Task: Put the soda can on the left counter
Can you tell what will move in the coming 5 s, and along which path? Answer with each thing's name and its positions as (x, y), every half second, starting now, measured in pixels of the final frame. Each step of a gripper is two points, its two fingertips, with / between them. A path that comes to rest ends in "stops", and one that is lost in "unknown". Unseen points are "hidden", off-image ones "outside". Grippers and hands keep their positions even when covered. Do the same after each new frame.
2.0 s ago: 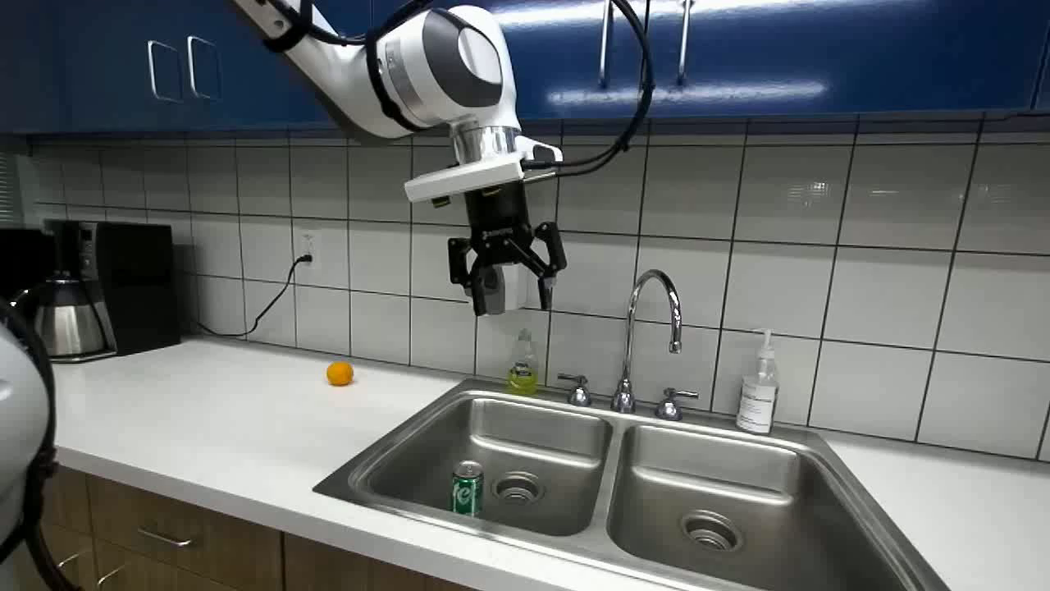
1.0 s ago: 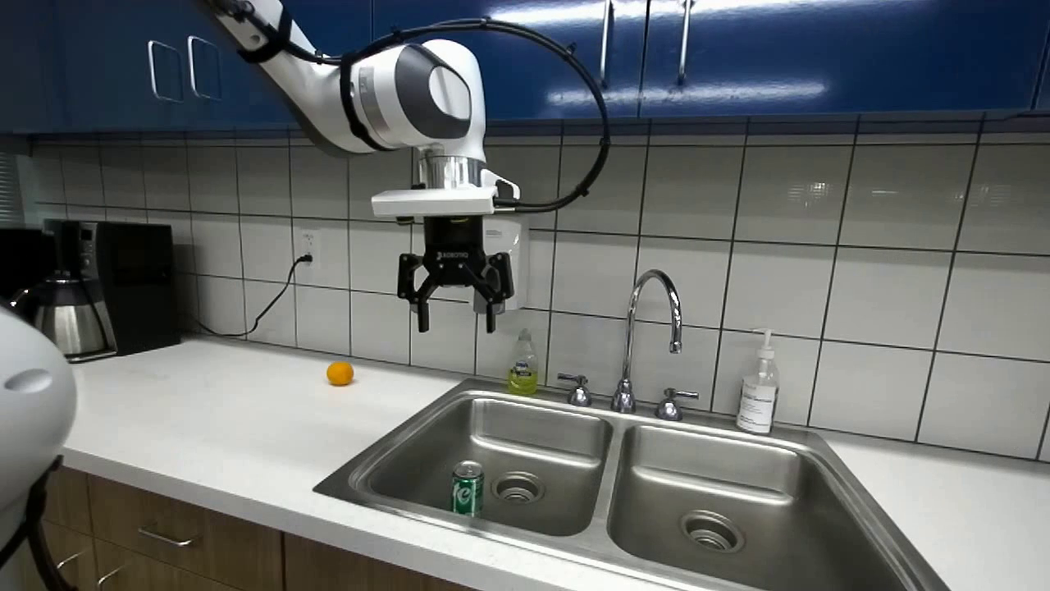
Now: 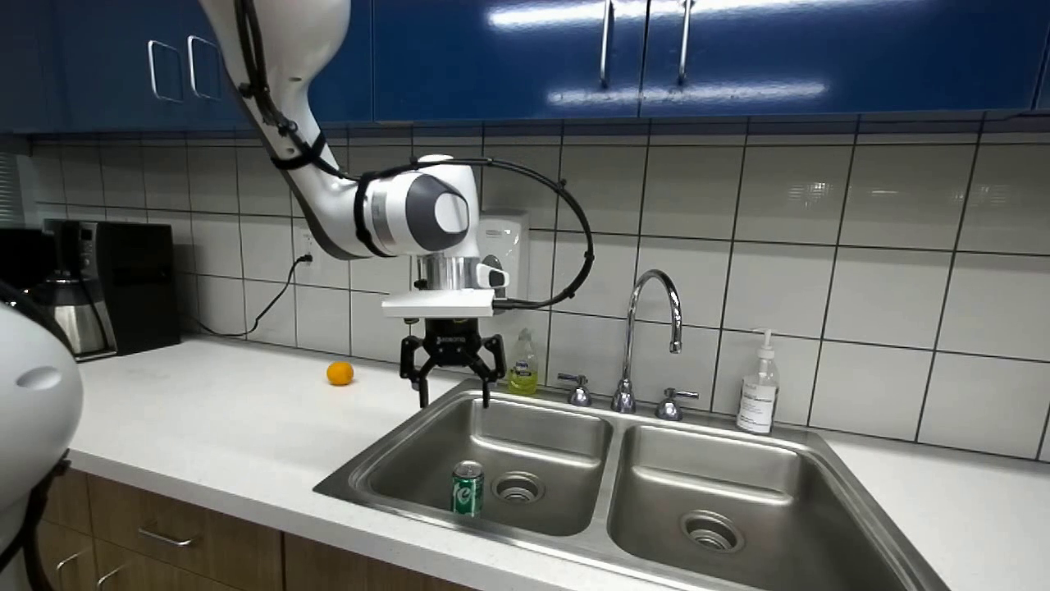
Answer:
green soda can: (468, 491) (468, 491) (468, 491) (468, 491) (468, 491) (468, 491) (468, 491) (468, 491) (468, 491) (469, 491) (489, 462)
gripper: (485, 406)/(427, 408) (489, 435)/(436, 438) (477, 456)/(425, 456) (483, 468)/(432, 465) (483, 474)/(433, 470) (483, 480)/(434, 475) (487, 484)/(439, 479) (489, 487)/(442, 483) (488, 491)/(444, 487) (485, 493)/(453, 490) (506, 460)/(474, 459)

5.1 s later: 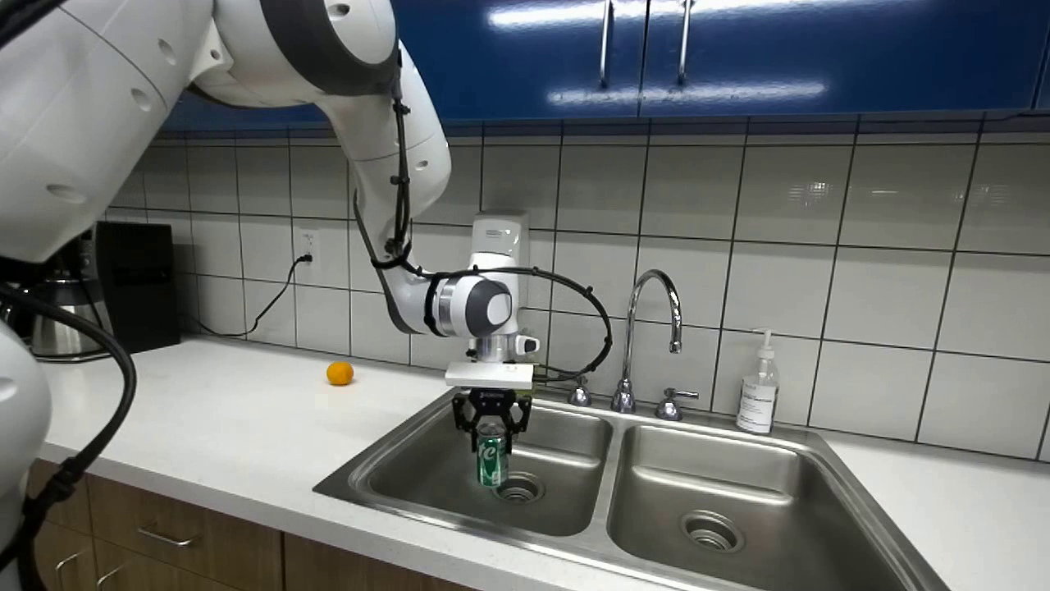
green soda can: (492, 458) (472, 426) (426, 413) (377, 401) (335, 401) (318, 417) (322, 422) stops
gripper: (507, 453)/(476, 453) (491, 419)/(457, 420) (451, 395)/(415, 398) (398, 385)/(359, 391) (354, 390)/(315, 398) (336, 408)/(298, 416) (341, 412)/(305, 420) (354, 405)/(302, 415) (368, 382)/(315, 393) (377, 363)/(323, 375) (429, 347)/(372, 357)

